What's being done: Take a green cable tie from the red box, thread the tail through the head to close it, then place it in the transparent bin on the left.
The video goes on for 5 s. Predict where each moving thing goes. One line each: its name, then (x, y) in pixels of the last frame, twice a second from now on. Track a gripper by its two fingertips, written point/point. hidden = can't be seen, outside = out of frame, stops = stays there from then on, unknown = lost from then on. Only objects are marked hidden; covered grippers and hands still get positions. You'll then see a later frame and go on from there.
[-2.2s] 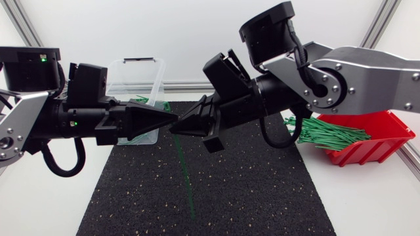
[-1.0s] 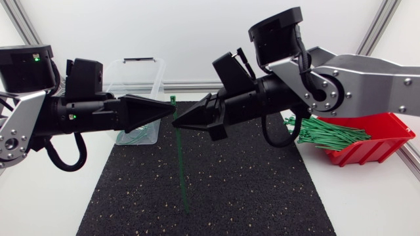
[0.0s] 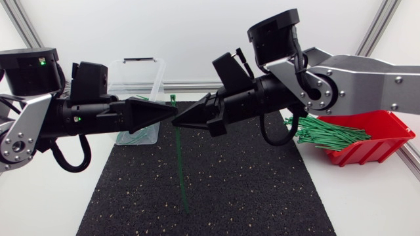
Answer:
green cable tie: (179, 153) (179, 153) (178, 153) (176, 155) (170, 153) (163, 151) (163, 157) (160, 158) (160, 155) (170, 151) (175, 134)
robot's left gripper: (177, 112)/(178, 113) (179, 112)/(179, 112) (180, 112)/(180, 112) (181, 114)/(181, 114) (177, 112)/(177, 112) (169, 104)/(169, 104) (176, 119)/(176, 119) (166, 111)/(166, 111) (178, 114)/(178, 114) (182, 103)/(182, 103) (196, 90)/(196, 90)
robot's right gripper: (170, 123)/(170, 123) (170, 124)/(170, 124) (168, 124)/(168, 124) (166, 126)/(166, 126) (177, 129)/(183, 124) (215, 133)/(227, 114) (225, 140)/(240, 117) (221, 150)/(234, 123) (221, 158)/(233, 129) (207, 156)/(213, 123) (198, 155)/(196, 124)

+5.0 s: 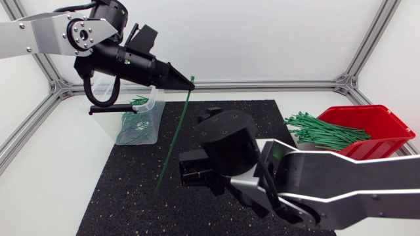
green cable tie: (175, 134) (182, 132) (188, 129) (192, 129) (190, 132) (189, 132) (188, 133) (186, 135) (188, 137) (186, 135) (182, 133)
robot's left gripper: (196, 90)/(196, 90) (210, 85)/(210, 85) (214, 85)/(214, 85) (216, 86)/(216, 86) (215, 88)/(215, 88) (214, 88)/(214, 88) (212, 88)/(212, 88) (212, 90)/(212, 90) (210, 93)/(210, 93) (204, 87)/(204, 87) (195, 84)/(195, 84)
robot's right gripper: (198, 155)/(196, 124) (196, 161)/(189, 134) (190, 162)/(180, 143) (180, 169)/(172, 156) (173, 170)/(168, 160) (171, 170)/(168, 165) (166, 169)/(164, 166) (165, 173)/(163, 171) (164, 169)/(164, 168) (161, 164)/(161, 164) (163, 164)/(163, 164)

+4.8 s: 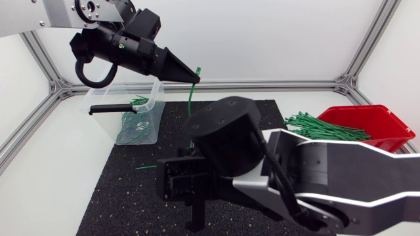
green cable tie: (183, 130) (180, 136) (187, 138) (195, 133) (199, 129) (198, 127) (198, 125) (196, 125) stops
robot's left gripper: (199, 83)/(199, 83) (192, 90)/(192, 90) (190, 94)/(190, 94) (191, 108)/(191, 108) (191, 108)/(191, 108) (188, 106)/(188, 106) (190, 106)/(190, 106) (190, 106)/(190, 106) (188, 108)/(188, 108) stops
robot's right gripper: (162, 167)/(162, 167) (166, 162)/(166, 162) (183, 158)/(183, 158) (192, 147)/(192, 147) (195, 130)/(195, 130) (198, 119)/(198, 119) (194, 117)/(194, 117) (191, 119)/(191, 119) (188, 122)/(188, 122) stops

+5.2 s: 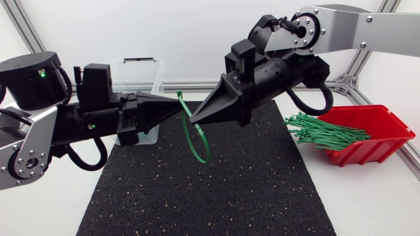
green cable tie: (194, 126) (194, 127) (196, 128) (198, 127) (197, 124) (197, 122) (199, 122) (200, 124) (203, 127) (204, 130) (204, 132)
robot's left gripper: (187, 105)/(187, 106) (187, 107)/(187, 107) (189, 108)/(189, 108) (193, 109)/(193, 109) (192, 105)/(192, 105) (193, 105)/(193, 105) (195, 106)/(195, 107) (195, 105)/(195, 105) (198, 111)/(198, 111) (198, 112)/(198, 112) (199, 115)/(199, 115)
robot's right gripper: (188, 123)/(188, 123) (190, 120)/(190, 120) (190, 121)/(190, 121) (189, 119)/(189, 119) (188, 118)/(188, 118) (189, 113)/(189, 113) (190, 111)/(190, 111) (190, 110)/(190, 110) (190, 110)/(190, 110) (191, 104)/(194, 111) (193, 91)/(198, 100)

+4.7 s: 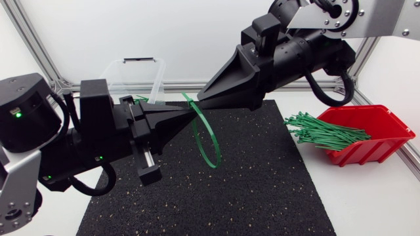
green cable tie: (203, 132) (204, 132) (205, 134) (208, 137) (204, 141) (175, 104) (135, 62) (136, 109) (135, 128) stops
robot's left gripper: (198, 114)/(198, 114) (199, 115)/(199, 115) (199, 115)/(199, 115) (203, 122)/(203, 122) (207, 132)/(207, 132) (173, 89)/(174, 89) (130, 56)/(132, 56) (108, 57)/(122, 63) (83, 41)/(114, 56) (48, 49)/(86, 63) (40, 71)/(81, 85)
robot's right gripper: (195, 99)/(199, 108) (183, 90)/(187, 99) (178, 96)/(180, 99) (180, 100)/(180, 100) (177, 99)/(178, 99) (191, 97)/(208, 106) (214, 112)/(236, 108) (230, 108)/(252, 96) (262, 98)/(286, 87) (304, 84)/(335, 73) (335, 91)/(374, 80)

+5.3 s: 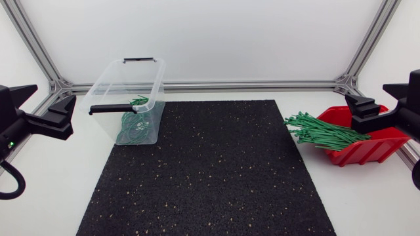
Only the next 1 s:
robot's left gripper: (37, 88)/(79, 98) (32, 112)/(74, 117) (46, 141)/(85, 143)
robot's right gripper: (342, 97)/(384, 86) (346, 112)/(392, 104) (333, 136)/(374, 133)

